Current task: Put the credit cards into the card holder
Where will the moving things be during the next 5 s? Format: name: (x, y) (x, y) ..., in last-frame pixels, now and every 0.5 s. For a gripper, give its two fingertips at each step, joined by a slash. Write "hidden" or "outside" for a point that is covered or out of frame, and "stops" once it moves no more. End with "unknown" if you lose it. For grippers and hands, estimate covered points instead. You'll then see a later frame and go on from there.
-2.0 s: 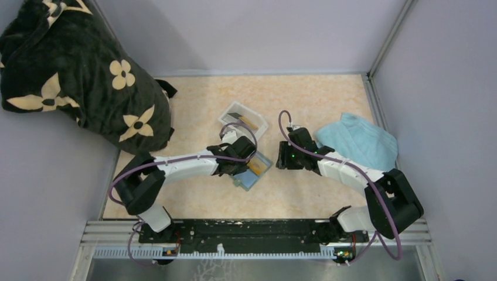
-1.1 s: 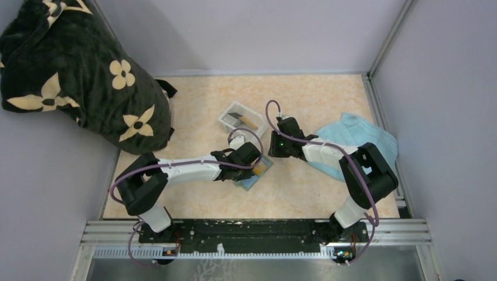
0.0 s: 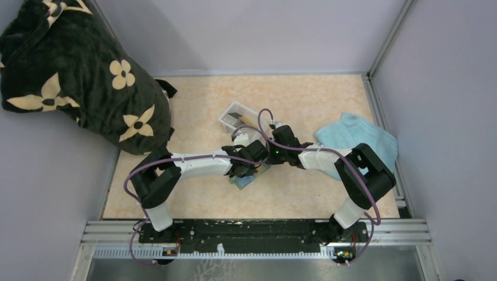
robot's left gripper: (248, 170)/(248, 170) (248, 170)/(248, 170) (248, 170)/(248, 170) (239, 171)/(239, 171) (236, 177)/(236, 177) (235, 182)/(235, 182) stops
robot's right gripper: (263, 160)/(267, 160) (263, 164)/(266, 164) (264, 168)/(268, 167) (263, 162)/(269, 161) (260, 162)/(266, 162) (260, 169)/(265, 169) (259, 171)/(264, 171) (256, 172)/(261, 171) (253, 171)/(257, 171) (250, 169)/(254, 169) (245, 168)/(250, 167)

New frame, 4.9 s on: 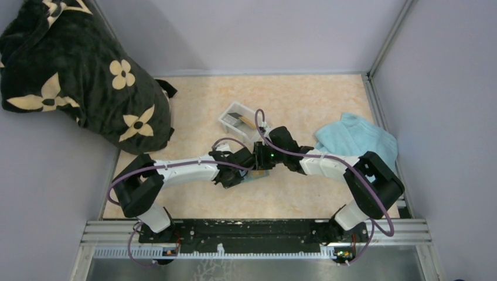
robot's left gripper: (235, 183)/(235, 183) (232, 186)/(232, 186) (228, 188)/(228, 188) (222, 187)/(222, 187) (217, 181)/(221, 179) (222, 180)/(229, 177) (224, 181)/(232, 179) (223, 175)/(231, 173) (217, 177)/(226, 175) (213, 177)/(224, 175) (217, 175)/(217, 175)
robot's right gripper: (246, 167)/(250, 167) (242, 169)/(247, 169) (238, 169)/(242, 169) (244, 166)/(252, 165) (255, 162)/(268, 161) (254, 164)/(267, 163) (252, 164)/(265, 163) (249, 162)/(262, 161) stops

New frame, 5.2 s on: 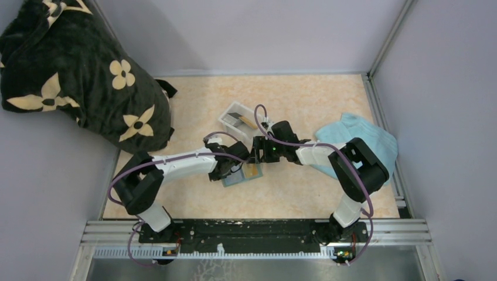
green card holder wallet: (241, 172) (239, 172) (237, 173) (235, 174) (232, 176) (231, 177) (230, 178) stops
robot's right gripper: (247, 162)/(260, 161) (247, 162)/(259, 161) (244, 165)/(255, 164) (243, 170)/(254, 170) (238, 171)/(249, 171) (232, 171)/(242, 171) (225, 174)/(236, 173) (219, 183)/(231, 181) (217, 183)/(228, 182) (224, 183)/(230, 182) (223, 182)/(228, 182)

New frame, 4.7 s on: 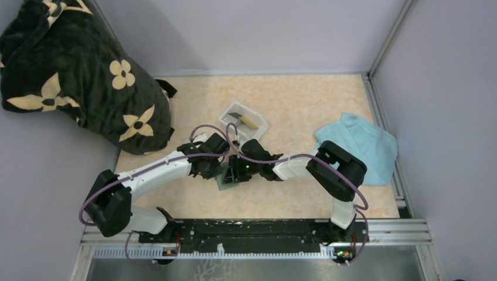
green card holder wallet: (228, 176) (226, 176) (225, 176) (225, 177) (224, 179) (230, 181) (238, 179) (240, 179) (241, 179) (241, 179) (245, 181)
robot's left gripper: (216, 174)/(218, 173) (217, 172)/(223, 170) (213, 160)/(218, 158) (216, 163)/(220, 161) (210, 172)/(214, 170) (211, 180)/(214, 178) (213, 185)/(216, 183) (217, 179)/(220, 177) (220, 173)/(224, 171) (225, 179)/(228, 178) (233, 192)/(236, 192)
robot's right gripper: (223, 182)/(228, 182) (223, 182)/(228, 182) (223, 183)/(228, 182) (224, 183)/(229, 182) (227, 183)/(232, 182) (232, 180)/(239, 179) (241, 178)/(249, 177) (242, 174)/(250, 172) (260, 182)/(262, 182) (257, 180)/(257, 180) (254, 170)/(254, 170)

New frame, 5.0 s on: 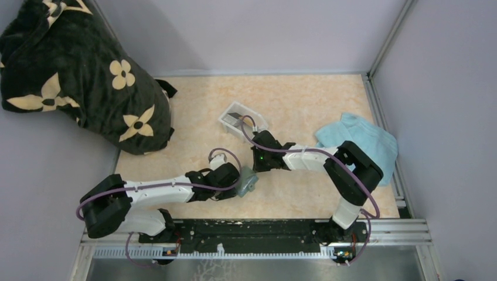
robot's left gripper: (234, 193)/(237, 192) (249, 202)/(252, 201) (242, 193)/(245, 193) (217, 176)/(238, 173) (215, 173)/(231, 171) (223, 178)/(238, 177) (225, 183)/(239, 182) (232, 182)/(243, 181) (235, 184)/(244, 183) (237, 187)/(244, 186) (239, 189)/(245, 188)
robot's right gripper: (254, 169)/(254, 169) (261, 159)/(265, 159) (262, 158)/(271, 157) (270, 149)/(291, 148) (261, 160)/(283, 160) (253, 170)/(271, 171) (247, 176)/(265, 177) (247, 180)/(262, 181) (250, 183)/(261, 184) (257, 184)/(262, 184) (259, 180)/(262, 180)

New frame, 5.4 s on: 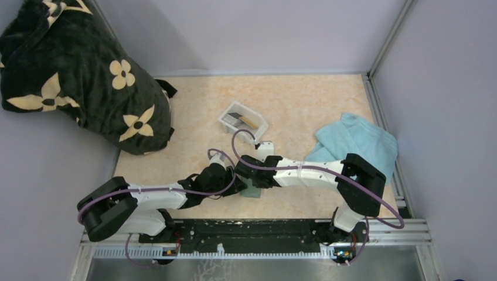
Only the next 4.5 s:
green card holder wallet: (251, 185) (255, 184) (259, 184) stops
robot's left gripper: (240, 189)/(246, 188) (243, 189)/(249, 187) (248, 189)/(253, 188) (252, 188)/(257, 187) stops

